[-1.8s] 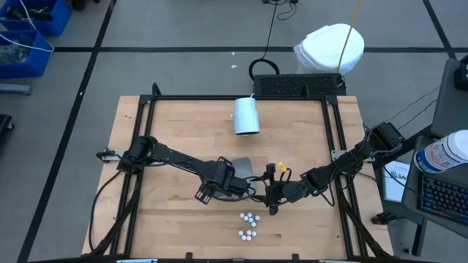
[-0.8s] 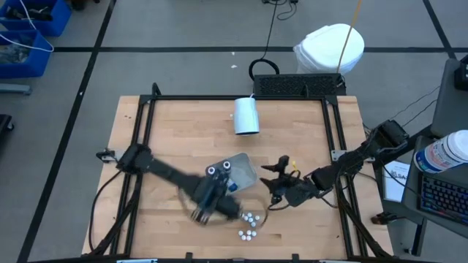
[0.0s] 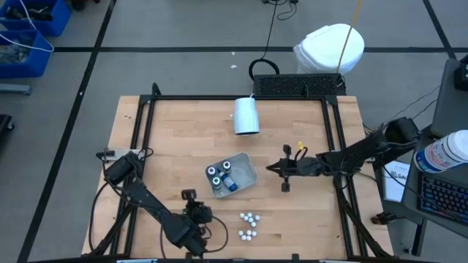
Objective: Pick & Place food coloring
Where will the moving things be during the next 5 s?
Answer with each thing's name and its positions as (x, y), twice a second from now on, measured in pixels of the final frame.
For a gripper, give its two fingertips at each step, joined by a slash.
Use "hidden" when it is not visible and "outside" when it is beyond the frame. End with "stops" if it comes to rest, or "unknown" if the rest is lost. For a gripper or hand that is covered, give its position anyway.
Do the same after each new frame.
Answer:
robot's left gripper: (202, 201)/(202, 201) (201, 189)/(201, 190) (204, 182)/(204, 182) (207, 175)/(207, 175) (207, 176)/(207, 176) (207, 177)/(207, 178) (206, 176)/(206, 176) (205, 174)/(205, 174) (201, 175)/(201, 176) (195, 182)/(195, 182) (195, 191)/(195, 191)
robot's right gripper: (265, 168)/(265, 168) (259, 171)/(259, 171) (258, 179)/(258, 179) (256, 182)/(256, 182) (264, 181)/(264, 181) (260, 161)/(260, 161) (252, 171)/(252, 171) (252, 181)/(252, 181) (253, 183)/(253, 183) (257, 180)/(257, 180) (257, 176)/(257, 176)

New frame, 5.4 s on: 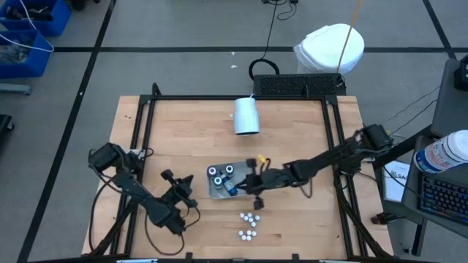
robot's left gripper: (192, 173)/(192, 174) (186, 166)/(187, 167) (186, 165)/(187, 166) (185, 167)/(186, 168) (185, 167)/(186, 168) (185, 167)/(186, 168) (185, 170)/(185, 171) (220, 189)/(219, 190) (236, 181)/(235, 181) (233, 184)/(231, 185) (232, 182)/(224, 188)
robot's right gripper: (233, 186)/(233, 186) (233, 186)/(232, 180) (229, 185)/(233, 176) (229, 184)/(234, 177) (228, 190)/(232, 182) (227, 188)/(232, 180) (234, 183)/(235, 174) (253, 182)/(253, 182) (273, 181)/(273, 181) stops

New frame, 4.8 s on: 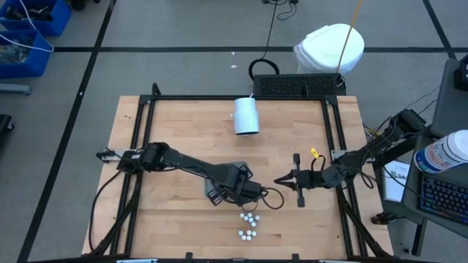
blue food coloring bottle: hidden hidden hidden hidden (230, 178) (233, 170) (234, 179) (229, 194) (226, 194) (225, 191) (226, 188)
robot's left gripper: (232, 182)/(226, 187) (229, 182)/(221, 188) (228, 182)/(221, 187) (228, 183)/(223, 186) (231, 180)/(227, 182) (236, 175)/(231, 177) (237, 184)/(231, 182) (232, 198)/(227, 195) (228, 197)/(223, 193) (229, 195)/(224, 191) (230, 190)/(226, 187)
robot's right gripper: (274, 181)/(274, 181) (274, 181)/(274, 181) (274, 181)/(274, 181) (273, 181)/(273, 181) (273, 181)/(273, 181) (273, 181)/(273, 181) (271, 183)/(271, 183) (258, 194)/(256, 185) (236, 195)/(233, 182) (229, 187)/(228, 176) (228, 188)/(226, 179)

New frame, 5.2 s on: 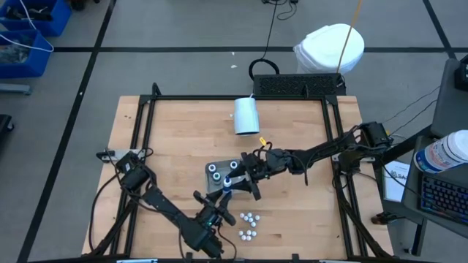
blue food coloring bottle: (227, 187) (227, 185) (228, 184) (229, 186) (230, 189) (230, 190) (231, 193) (231, 193) (229, 181) (228, 177) (226, 179)
robot's left gripper: (231, 190)/(226, 187) (231, 188)/(226, 185) (232, 185)/(228, 182) (234, 186)/(229, 183) (235, 194)/(227, 189) (228, 207)/(219, 198) (198, 217)/(198, 220) (172, 199)/(173, 205) (179, 178)/(179, 180) (184, 163)/(186, 165) (186, 159)/(188, 162)
robot's right gripper: (228, 187)/(226, 178) (227, 184)/(225, 175) (228, 186)/(226, 178) (227, 186)/(226, 180) (228, 187)/(226, 182) (228, 188)/(226, 183) (230, 194)/(228, 188) (231, 197)/(228, 191) (227, 176)/(227, 170) (224, 175)/(225, 169) (224, 181)/(224, 176)

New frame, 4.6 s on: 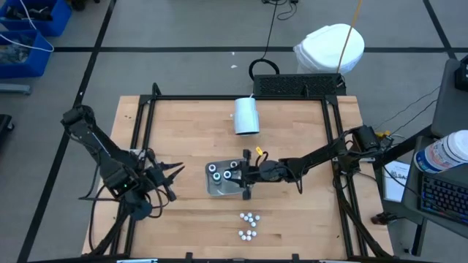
blue food coloring bottle: (227, 177) (225, 180) (224, 183) (223, 186) (221, 188) (216, 188) stops
robot's left gripper: (185, 162)/(187, 165) (186, 159)/(188, 162) (187, 161)/(189, 164) (193, 165)/(194, 168) stops
robot's right gripper: (225, 177)/(225, 171) (223, 181)/(223, 176) (222, 186)/(222, 180) (222, 189)/(222, 183) (216, 191)/(217, 185) (213, 189)/(213, 183) (213, 191)/(213, 185) (213, 191)/(214, 185) (213, 194)/(214, 185) (212, 194)/(212, 183) (222, 183)/(223, 172)

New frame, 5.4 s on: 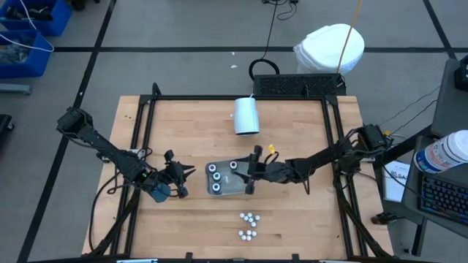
robot's right gripper: (232, 170)/(234, 160) (231, 170)/(234, 160) (231, 170)/(233, 160) (231, 169)/(234, 160) (231, 168)/(233, 160) (228, 170)/(231, 160) (228, 168)/(229, 163) (220, 167)/(222, 162) stops

